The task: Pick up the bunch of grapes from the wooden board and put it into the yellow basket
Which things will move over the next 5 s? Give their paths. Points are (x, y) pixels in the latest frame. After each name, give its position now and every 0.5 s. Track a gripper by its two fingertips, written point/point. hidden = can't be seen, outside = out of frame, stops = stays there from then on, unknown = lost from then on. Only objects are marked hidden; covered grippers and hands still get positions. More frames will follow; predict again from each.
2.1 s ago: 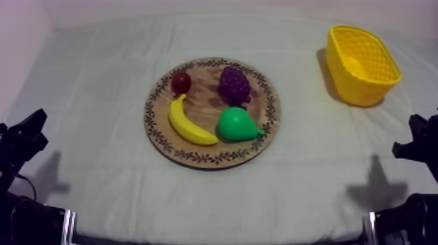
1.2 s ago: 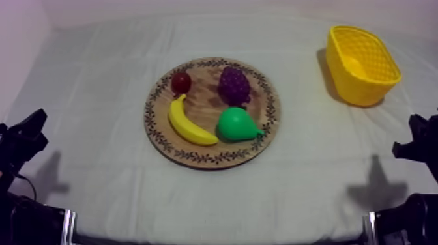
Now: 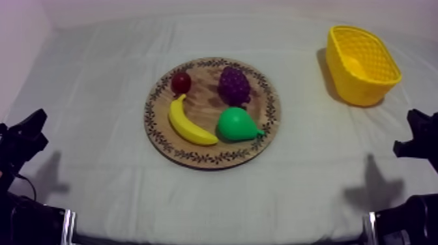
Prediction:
robot's right gripper: (415, 120)/(415, 120) (423, 83)/(424, 82) (410, 39)/(410, 39) (378, 10)/(379, 10) outside (279, 3)/(279, 3) (254, 13)/(255, 13) (244, 34)/(245, 34) (232, 38)/(259, 29) (220, 49)/(265, 35) (221, 80)/(260, 64)

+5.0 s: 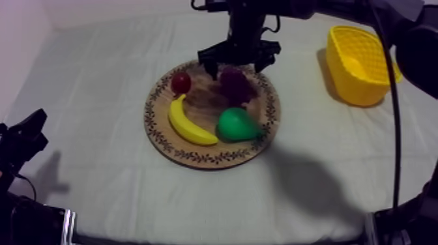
purple grape bunch: (235, 86) (235, 86) (233, 82) (250, 58) (294, 26) (339, 14) (372, 20) (378, 40) (365, 57) (356, 66) (359, 71)
robot's right gripper: (221, 80)/(260, 64) (218, 90)/(255, 75) (223, 89)/(248, 79) (235, 67)/(261, 57) (276, 30)/(304, 22) (323, 14)/(350, 9) (357, 19)/(382, 15) (371, 41)/(395, 41) (352, 48)/(384, 48) (360, 36)/(394, 35) (374, 39)/(401, 38)

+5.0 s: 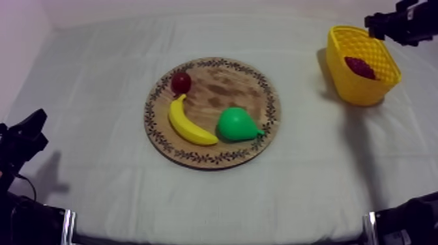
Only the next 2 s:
robot's right gripper: (374, 39)/(401, 38) (391, 58)/(414, 58) (408, 87)/(421, 88) (411, 109)/(419, 109) (407, 121)/(408, 121)

